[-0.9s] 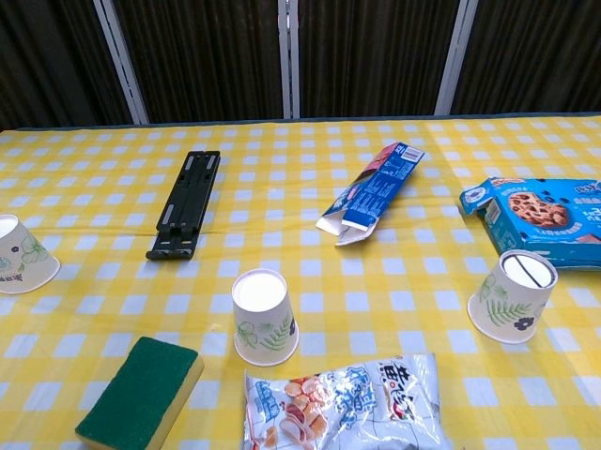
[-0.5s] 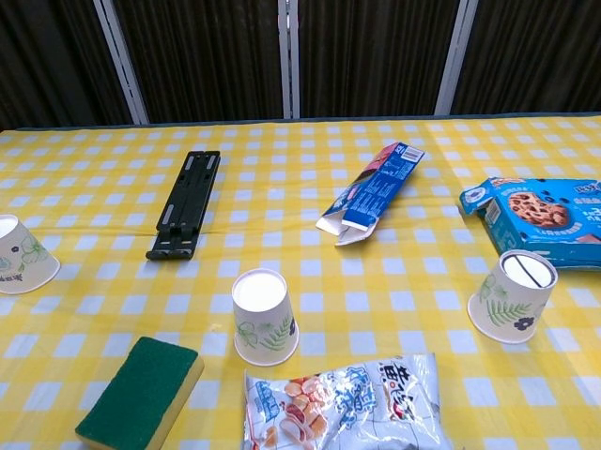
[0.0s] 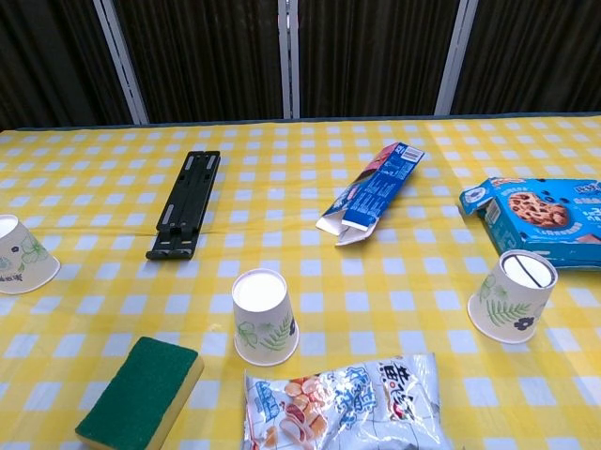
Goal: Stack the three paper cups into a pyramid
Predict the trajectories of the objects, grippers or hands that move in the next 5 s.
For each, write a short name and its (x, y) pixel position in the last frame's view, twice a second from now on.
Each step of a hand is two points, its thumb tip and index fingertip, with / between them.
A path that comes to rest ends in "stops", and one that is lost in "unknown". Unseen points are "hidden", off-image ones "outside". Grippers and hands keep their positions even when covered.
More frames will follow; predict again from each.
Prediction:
floral paper cup: (19, 255) (19, 255) (19, 255) (19, 254) (26, 245) (69, 227) (179, 273) (198, 306) (203, 317) (206, 323) (206, 323)
floral paper cup: (265, 317) (265, 317) (265, 317) (265, 317) (265, 317) (265, 317) (265, 317) (269, 319) (274, 319) stops
left robot hand: outside outside (0, 255)/(3, 208) (0, 255)/(7, 212) (0, 248)/(16, 205) (30, 229)/(64, 184) (146, 274)/(183, 230) (166, 305)/(204, 261) (154, 305)/(202, 224) (111, 282)/(162, 177) (0, 220)/(39, 122)

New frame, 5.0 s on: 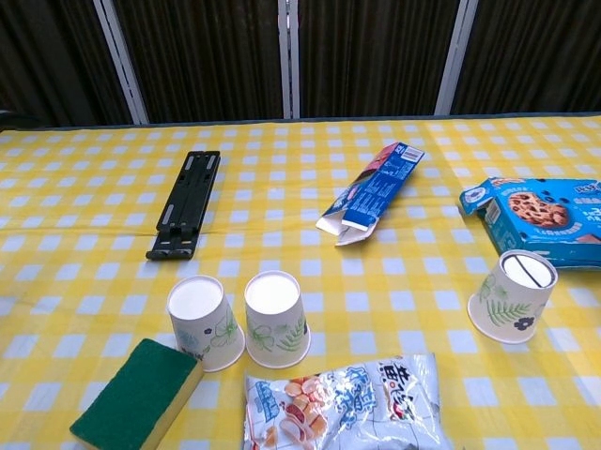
floral paper cup with black line: (512, 297) (512, 297) (512, 297) (515, 301) (509, 294) (454, 260) (339, 230) (261, 245) (238, 256) (233, 263) (231, 265)
right robot hand: outside (583, 295)/(515, 208) (532, 292)/(477, 230) (543, 300)/(498, 248) (542, 296)/(505, 251) (488, 261)/(452, 212) (373, 231)/(337, 175) (287, 245)/(253, 190) (260, 256)/(228, 203) (254, 265)/(224, 211) (254, 267)/(214, 204)

